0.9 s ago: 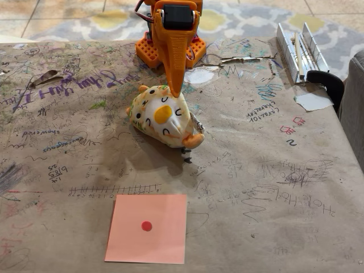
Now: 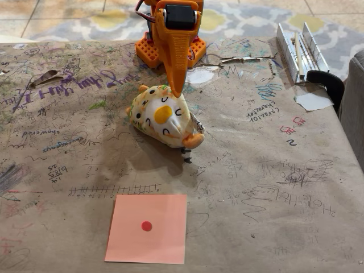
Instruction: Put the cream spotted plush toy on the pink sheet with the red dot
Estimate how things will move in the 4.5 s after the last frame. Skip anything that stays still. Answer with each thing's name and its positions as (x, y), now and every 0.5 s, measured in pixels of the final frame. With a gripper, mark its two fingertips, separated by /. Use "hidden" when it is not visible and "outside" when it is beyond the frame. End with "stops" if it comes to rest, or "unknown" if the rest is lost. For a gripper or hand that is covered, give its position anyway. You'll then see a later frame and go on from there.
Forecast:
cream spotted plush toy: (164, 117) (164, 117) (164, 117) (163, 120) (156, 120) hidden hidden hidden hidden (145, 137)
gripper: (180, 96)/(180, 96) (187, 100)/(187, 100) (168, 86)/(182, 87) (153, 103)/(184, 112) (150, 128)/(153, 129) outside outside outside outside outside

